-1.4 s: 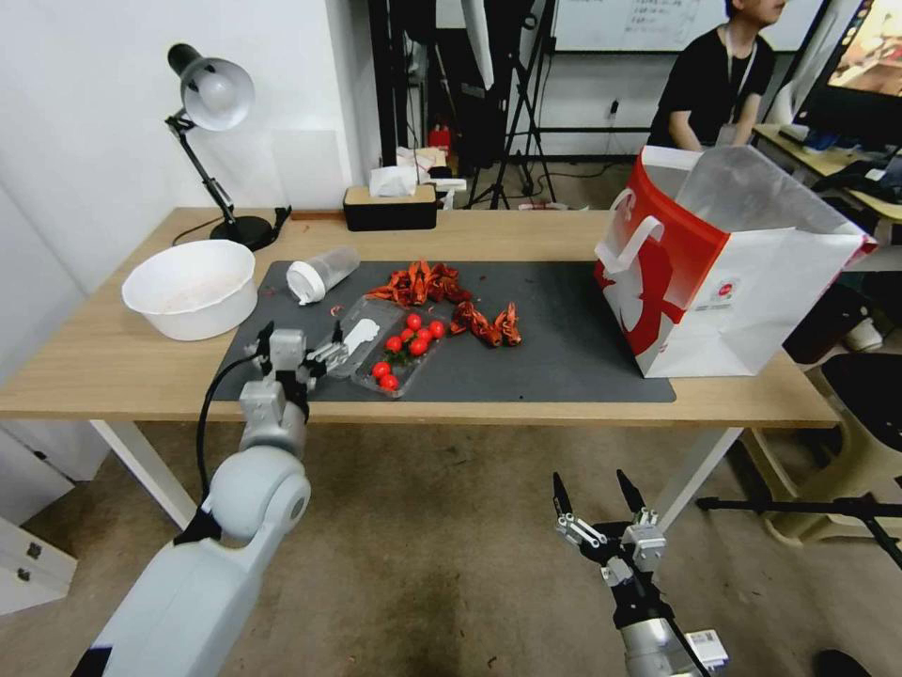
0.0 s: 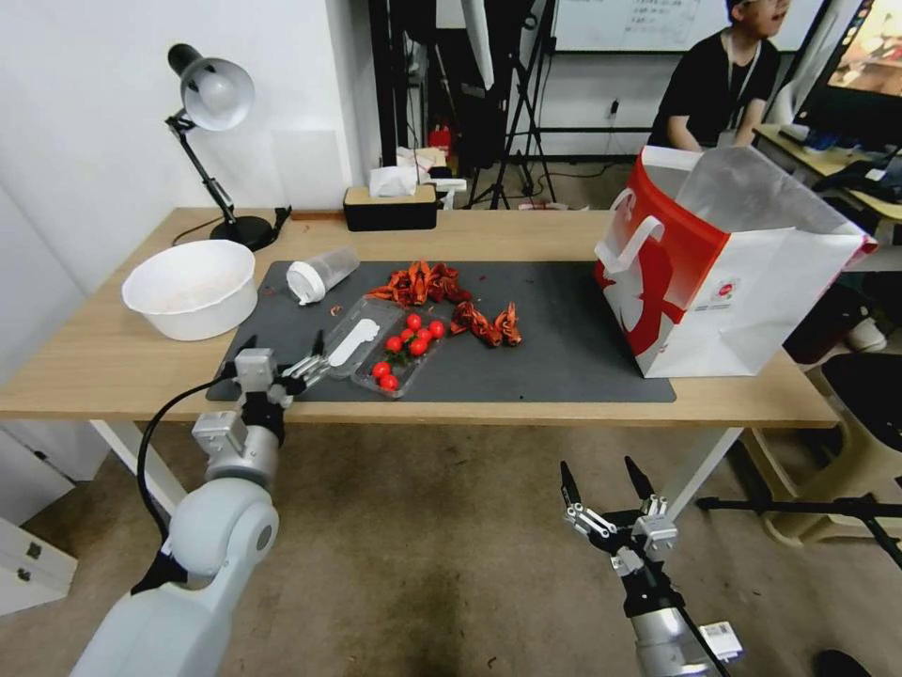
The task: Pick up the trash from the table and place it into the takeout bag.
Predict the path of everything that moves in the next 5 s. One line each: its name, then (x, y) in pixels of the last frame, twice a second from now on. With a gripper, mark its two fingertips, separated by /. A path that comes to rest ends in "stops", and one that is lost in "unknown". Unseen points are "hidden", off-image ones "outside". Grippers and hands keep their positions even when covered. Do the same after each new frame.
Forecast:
clear plastic cup with white lid: (321, 275) (321, 275) (321, 275) (321, 275) (321, 275) (324, 275) (328, 275) (331, 269) (407, 175) (595, 156) (713, 149)
robot's left gripper: (262, 333)/(326, 329) (297, 273)/(354, 277) (303, 244)/(356, 256) (310, 238)/(360, 252) (307, 243)/(356, 259) (296, 254)/(343, 269) (297, 272)/(343, 286) (300, 275)/(335, 282) (343, 213)/(378, 224) (491, 151)/(529, 171) (657, 135)/(692, 177)

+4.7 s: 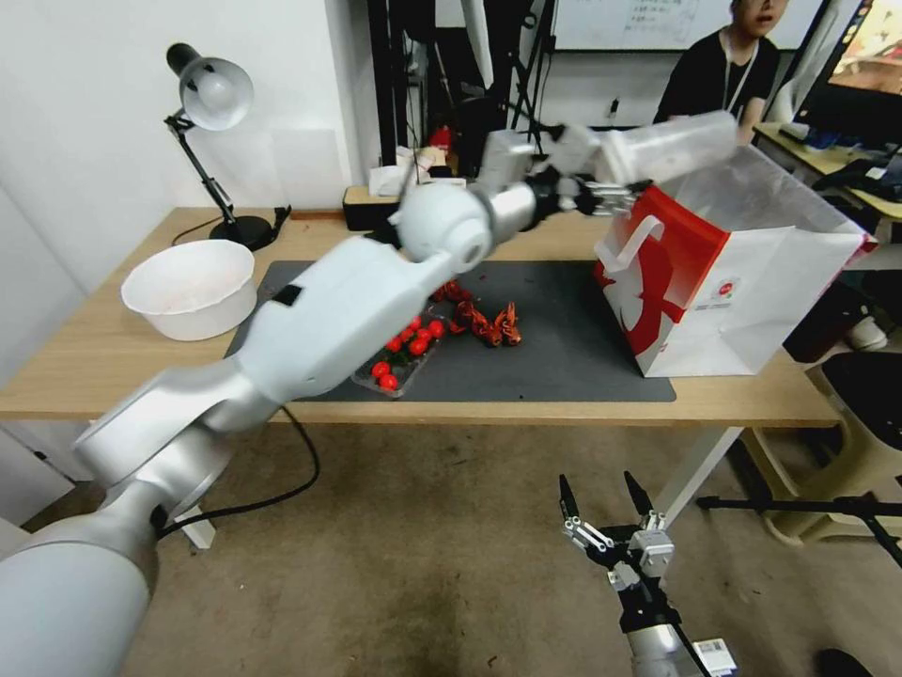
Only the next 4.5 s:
clear plastic cup with white lid: (669, 148) (741, 149) hidden hidden hidden hidden hidden hidden hidden hidden
robot's left gripper: (574, 146)/(614, 172) (676, 129)/(704, 177) (649, 128)/(684, 192) (615, 119)/(660, 176) (507, 158)/(557, 200) (361, 272)/(418, 294) (272, 331)/(337, 338) (233, 384)/(300, 383) (223, 395)/(294, 393) (227, 413)/(298, 413)
robot's right gripper: (628, 471)/(566, 475) (631, 475)/(568, 476) (628, 473)/(565, 474) (625, 474)/(562, 475) (628, 470)/(564, 471) (634, 450)/(566, 455) (638, 445)/(569, 451) (653, 441)/(586, 445) stops

